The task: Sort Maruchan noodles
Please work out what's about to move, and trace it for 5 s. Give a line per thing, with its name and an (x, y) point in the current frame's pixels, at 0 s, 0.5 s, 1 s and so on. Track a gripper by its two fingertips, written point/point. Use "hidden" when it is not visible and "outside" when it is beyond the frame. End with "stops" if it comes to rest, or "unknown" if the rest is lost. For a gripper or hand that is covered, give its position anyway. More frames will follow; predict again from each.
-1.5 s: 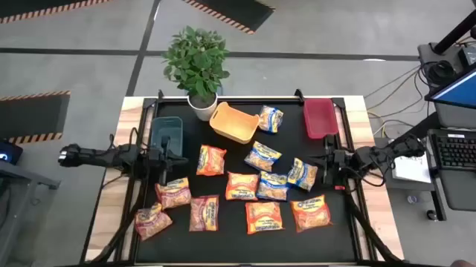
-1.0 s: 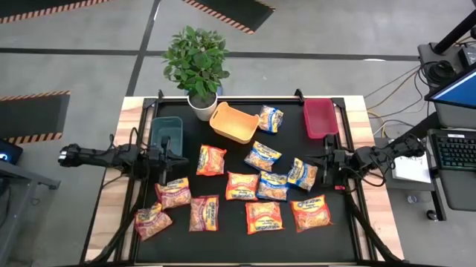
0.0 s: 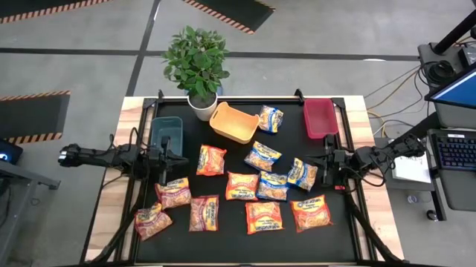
left gripper: (188, 161)/(188, 159) (188, 161)/(188, 159) (188, 161)/(188, 159) (188, 161)/(188, 159) (188, 161)/(188, 159) (188, 161)/(188, 159) (188, 161)/(188, 159) (188, 161)/(188, 159) (186, 159)/(186, 157) (176, 146)/(176, 145) (182, 141)/(181, 139)
right gripper: (307, 159)/(307, 157) (307, 159)/(307, 157) (307, 159)/(307, 157) (307, 159)/(307, 157) (307, 159)/(307, 157) (307, 159)/(307, 157) (306, 159)/(306, 157) (305, 159)/(305, 157) (305, 157)/(305, 156) (307, 149)/(308, 147) (300, 141)/(301, 139)

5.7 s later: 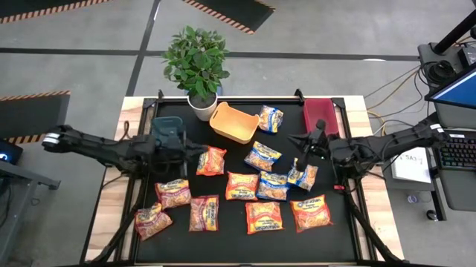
left gripper: (209, 150)/(209, 148) (228, 164)/(228, 162) (244, 169)/(244, 163) (250, 171)/(250, 160) (249, 170)/(249, 156) (248, 169)/(249, 156) (248, 168)/(249, 156) (251, 160)/(251, 157) stops
right gripper: (287, 139)/(289, 136) (282, 142)/(283, 139) (281, 147)/(279, 136) (278, 151)/(275, 134) (276, 154)/(270, 136) (274, 157)/(268, 141) (272, 160)/(267, 146) (271, 161)/(266, 147) (271, 161)/(266, 148) (263, 159)/(266, 147) (259, 158)/(265, 148)

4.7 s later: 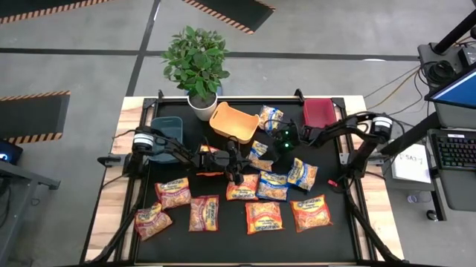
blue noodle packet: (261, 156) (261, 156) (261, 154) (263, 151) (292, 117) (314, 108) hidden hidden hidden hidden (311, 113)
left gripper: (252, 162)/(252, 160) (252, 162)/(252, 160) (251, 161)/(251, 159) (249, 159)/(249, 156) (238, 156)/(238, 154) (229, 154)/(229, 151) (228, 154)/(228, 151) (228, 155)/(228, 152) (228, 156)/(228, 153) (228, 156)/(228, 154) (221, 168)/(221, 165)
right gripper: (260, 159)/(266, 146) (259, 157)/(264, 149) (260, 154)/(264, 149) (263, 150)/(266, 145) (287, 123)/(288, 118) (306, 116)/(308, 111) (308, 118)/(309, 113) (303, 120)/(302, 114) (298, 122)/(295, 115) (292, 125)/(287, 116) (289, 144)/(287, 130)

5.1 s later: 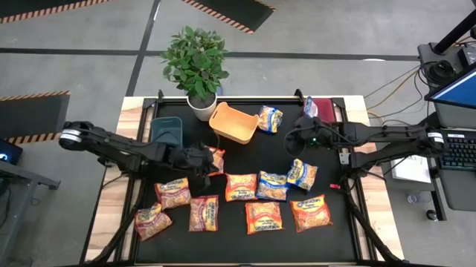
orange noodle packet: (211, 160) (211, 160) (211, 160) (211, 160) (212, 161) (212, 164) (213, 166) (200, 152) (183, 135) (169, 121) (169, 120)
left gripper: (219, 171)/(219, 168) (216, 164)/(216, 149) (219, 155)/(216, 143) (218, 152)/(215, 142) (217, 153)/(216, 145) (218, 155)/(218, 149) (219, 158)/(220, 153) (203, 147)/(203, 141) (183, 133)/(181, 124) (168, 122)/(164, 112) (171, 123)/(167, 114)
right gripper: (289, 148)/(287, 133) (280, 139)/(283, 131) (284, 140)/(285, 131) stops

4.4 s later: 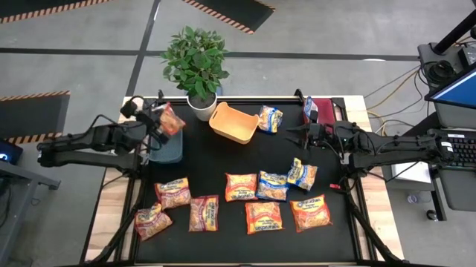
left gripper: (167, 122)/(163, 111) (170, 123)/(166, 114) (173, 124)/(169, 116) (176, 125)/(173, 119) (177, 128)/(174, 122) (178, 131)/(176, 126) (181, 133)/(178, 128) (178, 132)/(176, 126) (175, 130)/(171, 119) (170, 128)/(170, 116) (170, 129)/(172, 118)

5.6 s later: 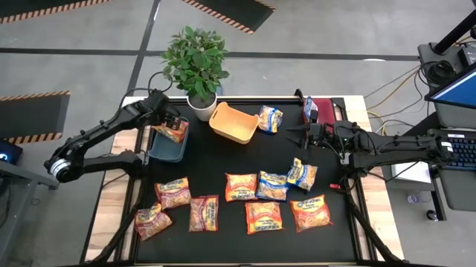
left gripper: (175, 131)/(178, 120) (176, 132)/(179, 122) (177, 137)/(180, 125) (179, 141)/(181, 128) (191, 151)/(192, 141) (209, 164)/(209, 161) (219, 177)/(219, 175) (227, 190)/(227, 188) (231, 192)/(230, 189) (234, 190)/(233, 188) (238, 188)/(237, 186)
right gripper: (285, 137)/(286, 129) (285, 137)/(286, 129) (285, 137)/(286, 129) (285, 137)/(286, 129) (283, 148)/(282, 138) (280, 167)/(276, 154) (270, 178)/(266, 164) (259, 188)/(256, 173) (253, 190)/(251, 177) (249, 190)/(248, 179) (248, 189)/(248, 181)

